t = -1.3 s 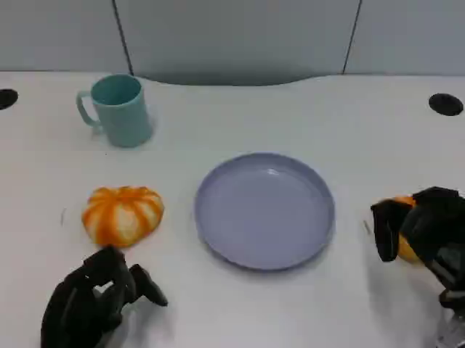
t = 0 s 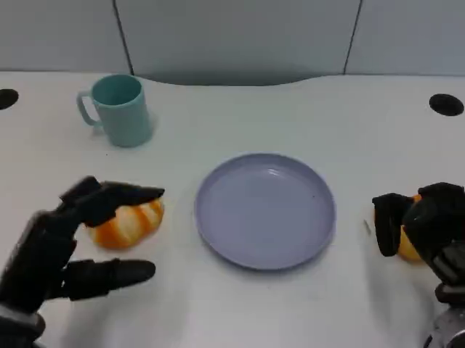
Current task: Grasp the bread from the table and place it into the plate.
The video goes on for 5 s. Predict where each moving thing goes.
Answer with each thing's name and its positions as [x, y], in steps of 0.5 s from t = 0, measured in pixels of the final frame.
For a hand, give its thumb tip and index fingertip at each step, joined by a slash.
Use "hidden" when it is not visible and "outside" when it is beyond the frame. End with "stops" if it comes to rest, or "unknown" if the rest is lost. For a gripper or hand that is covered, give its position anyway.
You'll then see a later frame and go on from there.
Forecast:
orange and cream ring-shaped bread: [123, 216] [123, 216] [129, 215] [207, 103] [242, 116] [270, 126] [266, 125] [251, 143] [261, 163] [267, 166] [267, 166]
left robot hand: [153, 269]/[163, 191] [145, 258]/[136, 170] [141, 239]/[138, 195] [204, 149]/[220, 88] [227, 179]/[250, 105] [245, 202]/[274, 117] [242, 201]/[270, 117] [230, 203]/[254, 138] [230, 192]/[250, 157] [225, 195]/[244, 164] [197, 229]/[195, 221]
right robot hand: [388, 254]/[418, 207] [384, 253]/[412, 205] [384, 253]/[408, 217] [379, 252]/[402, 224] [372, 251]/[393, 225] [366, 250]/[385, 225] [365, 250]/[382, 226] [367, 251]/[386, 228] stops

